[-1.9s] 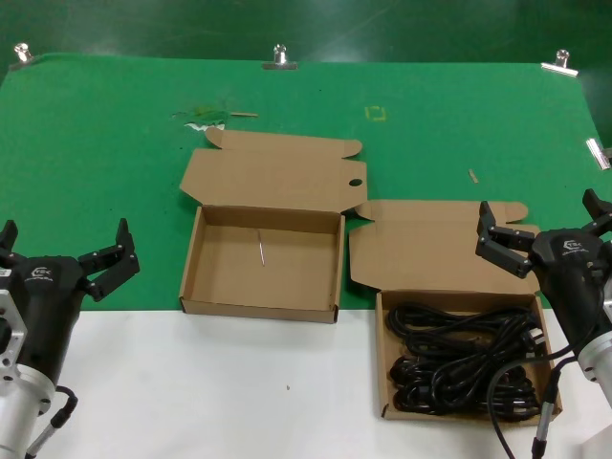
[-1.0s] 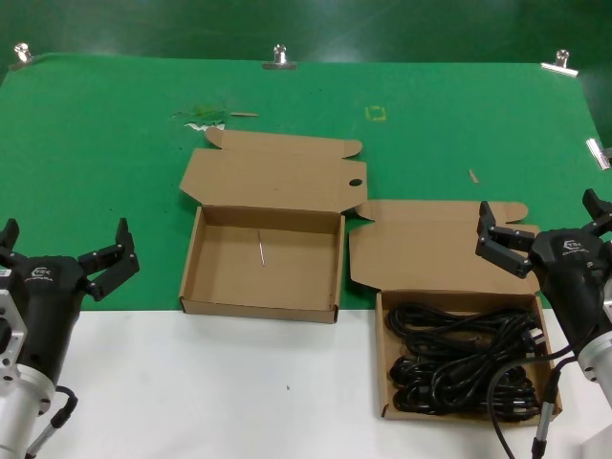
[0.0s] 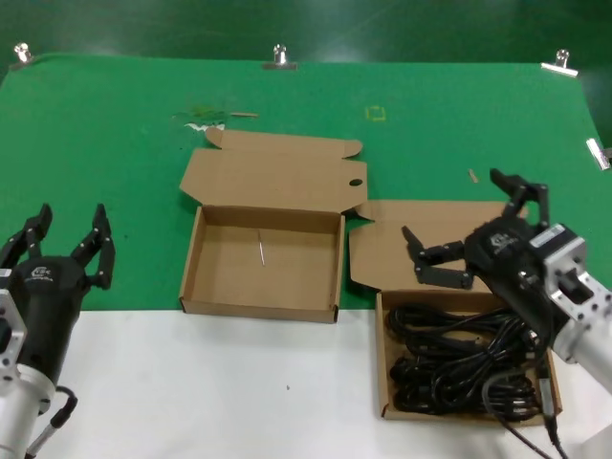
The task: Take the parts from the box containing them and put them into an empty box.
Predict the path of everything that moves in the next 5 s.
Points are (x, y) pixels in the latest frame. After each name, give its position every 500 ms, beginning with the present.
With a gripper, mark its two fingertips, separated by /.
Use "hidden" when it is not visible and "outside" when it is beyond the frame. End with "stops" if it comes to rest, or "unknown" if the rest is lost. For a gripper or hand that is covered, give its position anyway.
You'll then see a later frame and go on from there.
robot's left gripper: (57, 210)/(110, 211) (75, 207)/(94, 207) (80, 207)/(89, 207) stops
robot's right gripper: (408, 231)/(492, 176) (364, 270)/(414, 183) (361, 292)/(375, 191) (414, 339)/(394, 244) (476, 359)/(438, 271) (524, 375)/(476, 290) (543, 401)/(494, 317) (536, 390)/(491, 308) (529, 388)/(487, 308) (526, 382)/(491, 316) (508, 376)/(485, 330)

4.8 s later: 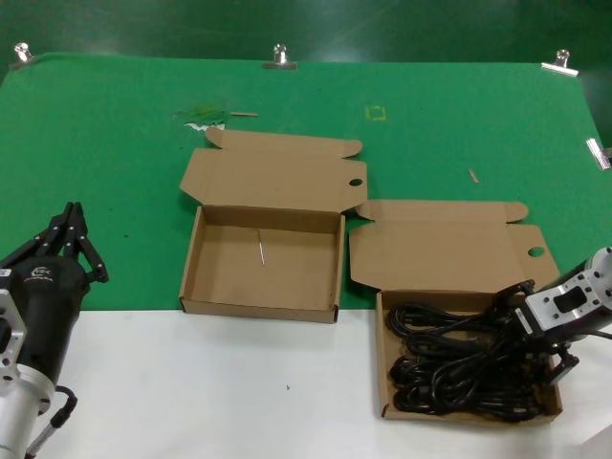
bundled black power cord: (485, 364) (485, 361) (483, 353) (460, 327) (408, 285) (353, 256) (318, 244) (293, 239) (273, 250) (281, 258) (277, 253)
robot's right gripper: (516, 380)/(487, 324) (501, 366)/(487, 339) (496, 355)/(490, 343) (477, 333)/(472, 321) (424, 290)/(420, 278) (361, 255)/(359, 243) (326, 244)/(324, 232) (312, 240)/(310, 228) (285, 246)/(283, 235) (296, 261)/(294, 250) (294, 253)/(293, 242)

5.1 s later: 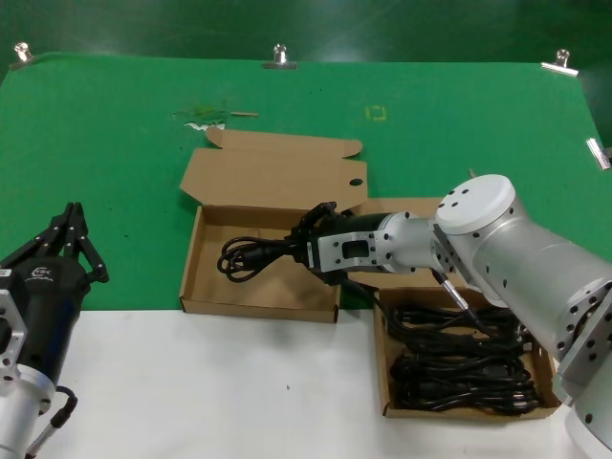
bundled black power cord: (275, 251) (274, 249) (275, 249) (277, 249) (277, 245) (276, 239) (276, 239) (276, 242) (276, 247) stops
robot's left gripper: (81, 207)/(88, 207) (81, 207)/(88, 207) (81, 207)/(88, 207) (81, 207)/(88, 207) (81, 207)/(88, 207) (81, 207)/(88, 207) (79, 207)/(90, 207) (65, 208)/(103, 209) (43, 214)/(120, 215) (30, 219)/(129, 220) (25, 221)/(132, 222)
robot's right gripper: (292, 252)/(290, 241) (290, 249)/(289, 238) (296, 243)/(295, 232) (294, 245)/(293, 233) (294, 251)/(292, 234) (296, 261)/(293, 222) (300, 272)/(296, 210) (277, 301)/(284, 223) (247, 314)/(281, 238) (261, 293)/(318, 231) (322, 259)/(398, 218)

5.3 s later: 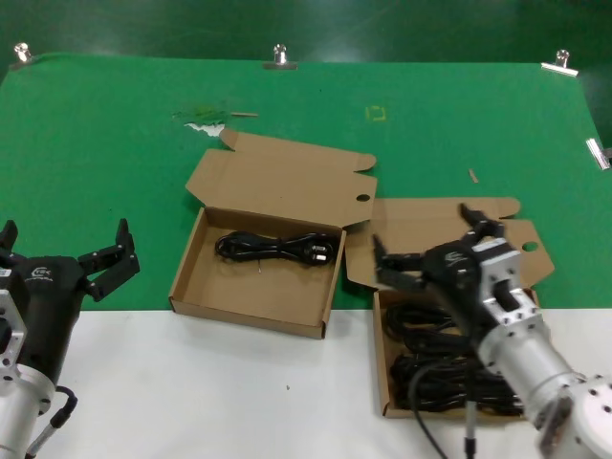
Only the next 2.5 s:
robot's right gripper: (380, 238)/(464, 210) (467, 213)/(564, 200) stops

